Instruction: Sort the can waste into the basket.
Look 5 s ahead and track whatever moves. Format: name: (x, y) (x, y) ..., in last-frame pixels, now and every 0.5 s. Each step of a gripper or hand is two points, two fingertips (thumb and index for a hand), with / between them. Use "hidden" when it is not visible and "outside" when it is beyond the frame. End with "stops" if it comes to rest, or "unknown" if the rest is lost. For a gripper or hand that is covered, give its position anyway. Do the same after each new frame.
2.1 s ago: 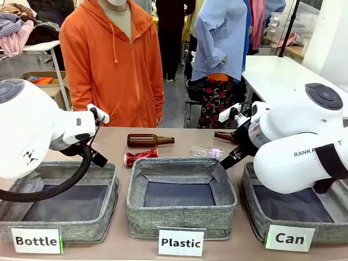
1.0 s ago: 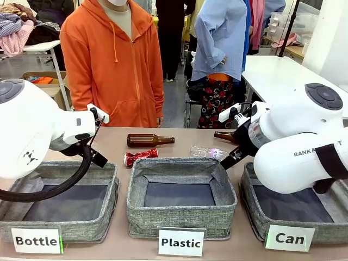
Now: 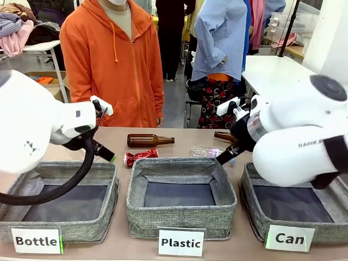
brown glass bottle: (149, 140) (149, 140) (149, 140) (149, 140) (149, 140) (149, 140) (149, 140) (149, 140) (147, 136) (139, 114) (89, 165)
hand on the left: outside outside outside outside outside (132, 121)/(130, 126) (138, 125)/(144, 126) (146, 135)/(154, 140) (143, 131)/(150, 139) (133, 109)/(140, 117) (93, 156)/(79, 170)
hand on the right: (158, 125)/(160, 126) (158, 125)/(160, 126) (158, 125)/(160, 126) (158, 125)/(160, 126) (158, 125)/(160, 126) (158, 125)/(160, 126) (158, 124)/(160, 125) (158, 123)/(160, 124) (162, 123)/(164, 125) (165, 125)/(167, 126) (160, 124)/(162, 126)
robot's left gripper: (112, 161)/(93, 149) (91, 137)/(84, 135) outside outside outside stops
robot's right gripper: (237, 149)/(218, 161) (241, 123)/(225, 116) (317, 116)/(314, 93) outside outside (341, 126)/(331, 103) (338, 131)/(306, 123) (347, 131)/(314, 124) (338, 138)/(306, 135) (317, 144)/(289, 142) (304, 149)/(279, 147)

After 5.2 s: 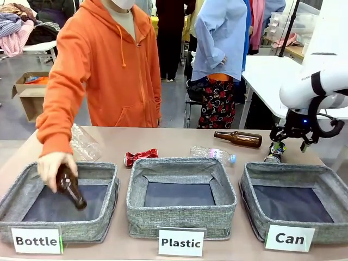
brown glass bottle: (69, 185) (63, 199) (59, 198) stops
brown glass bottle: (240, 139) (240, 139) (240, 139) (240, 139) (240, 139) (240, 139) (240, 139) (240, 139) (240, 137) (217, 125) (160, 103)
black Pepsi can: (275, 153) (275, 153) (276, 154) (279, 155) (282, 155) (285, 150) (302, 144) (311, 156) (308, 179) (296, 198) (295, 198)
hand on the left: (77, 175)/(55, 191) (96, 146)/(85, 158) outside outside outside outside outside outside outside outside (143, 95)/(150, 113)
hand on the right: (158, 124)/(159, 126) (156, 125)/(158, 127) (156, 126)/(157, 127) (157, 126)/(159, 127) (159, 126)/(161, 128) (156, 127)/(158, 128) (163, 127)/(168, 129) (199, 131)/(206, 130) (221, 133)/(230, 131) (201, 122)/(210, 123) (159, 95)/(166, 102)
robot's right gripper: (301, 152)/(276, 149) (293, 156)/(269, 152) (285, 158)/(274, 156) (282, 159)/(278, 158) (286, 159)/(276, 157) (288, 153)/(277, 151) (301, 134)/(291, 135) (310, 165)/(310, 172) (312, 160)/(319, 175) (311, 158)/(318, 175) (306, 159)/(306, 168)

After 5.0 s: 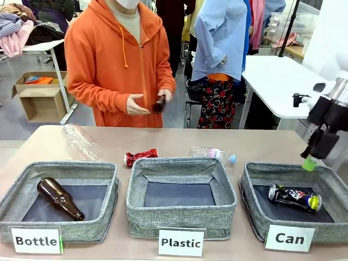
brown glass bottle: (59, 198) (59, 198) (59, 198) (59, 198) (59, 198) (56, 199) (49, 202) stops
brown glass bottle: (160, 103) (138, 102) (86, 145) (85, 166) (84, 187) (79, 194) (73, 197) stops
hand on the left: (143, 95)/(150, 113) (129, 102)/(134, 113) (80, 125)/(68, 139) (102, 117)/(94, 126) (124, 109)/(121, 113) outside outside outside (115, 122)/(114, 127) (100, 113)/(95, 119) (85, 125)/(71, 132)
hand on the right: (159, 95)/(166, 102) (154, 92)/(153, 103) (161, 127)/(166, 129) (159, 127)/(163, 129) (158, 127)/(160, 128) (156, 127)/(158, 128) (155, 126)/(157, 127) (155, 126)/(157, 128) (156, 127)/(159, 129) (161, 128)/(163, 130) (163, 128)/(166, 130)
robot's left gripper: outside outside outside outside outside outside (16, 140)/(32, 160) (9, 139)/(31, 159) (9, 139)/(31, 159) (32, 136)/(43, 147) (59, 115)/(52, 126)
robot's right gripper: (306, 159)/(306, 168) (300, 141)/(293, 122) (294, 128)/(290, 102) (295, 132)/(289, 107) stops

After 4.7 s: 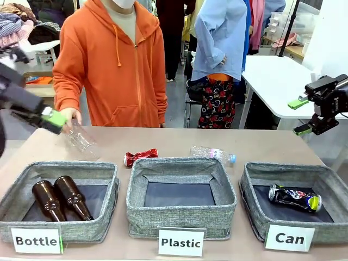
large clear plastic bottle: (81, 141) (83, 140) (133, 130) (184, 185) (181, 188) stops
hand on the left: (80, 123)/(71, 131) (88, 126)/(71, 133) (123, 117)/(115, 125) (180, 166)/(167, 177) (172, 132)/(169, 140) outside outside outside outside outside outside
hand on the right: (162, 128)/(164, 130) (164, 128)/(167, 130) (163, 128)/(166, 130) (161, 126)/(163, 128) outside (159, 128)/(162, 129) (157, 127)/(159, 129) (163, 125)/(167, 127) (172, 124)/(177, 125) (182, 122)/(188, 123) (188, 128)/(198, 128)
robot's left gripper: (61, 125)/(60, 132) (23, 108)/(18, 123) outside (40, 112)/(32, 128) (40, 108)/(31, 125) outside (77, 120)/(63, 127) (124, 138)/(114, 123) (128, 139)/(120, 123) (133, 137)/(128, 121) (133, 138)/(133, 123)

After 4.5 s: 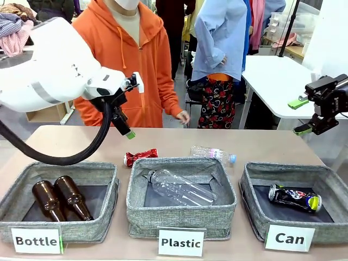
large clear plastic bottle: (181, 188) (181, 188) (181, 188) (180, 190) (179, 194) stops
small plastic bottle with blue cap: (213, 156) (211, 150) (210, 145) (200, 154) (184, 173) (177, 181) stops
hand on the right: (182, 122)/(188, 123) (188, 128)/(198, 128) (195, 133)/(208, 133) (191, 131)/(203, 131) (180, 125)/(187, 125) outside outside outside outside outside outside
robot's left gripper: (133, 137)/(128, 121) (133, 138)/(133, 123) (142, 146)/(145, 134) (104, 144)/(110, 129) (58, 174)/(65, 153) (59, 174)/(66, 152) (113, 142)/(113, 124) (140, 146)/(141, 130) (147, 155)/(148, 140) (140, 162)/(142, 147) (137, 169)/(140, 154)

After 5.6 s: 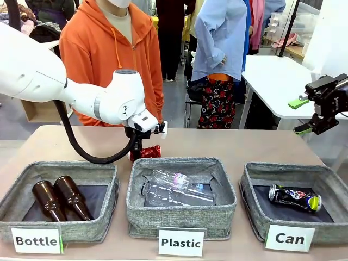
crushed red can: (144, 154) (143, 144) (129, 121) (95, 164) (115, 162) (209, 156) (278, 149) (293, 152) (295, 160) (294, 181) (295, 219)
robot's left gripper: (141, 161)/(141, 157) (141, 158)/(141, 154) (130, 138)/(130, 137) (92, 182)/(92, 181) (95, 183)/(95, 182) (202, 180)/(202, 180) (286, 167)/(286, 166) (293, 178)/(292, 178) (297, 184)/(286, 166) (297, 187)/(284, 164) (299, 180)/(285, 156)
robot's right gripper: (295, 132)/(290, 107) (295, 132)/(290, 107) (295, 132)/(290, 107) (295, 132)/(290, 107) (295, 132)/(290, 107) (335, 131)/(323, 114) outside outside outside stops

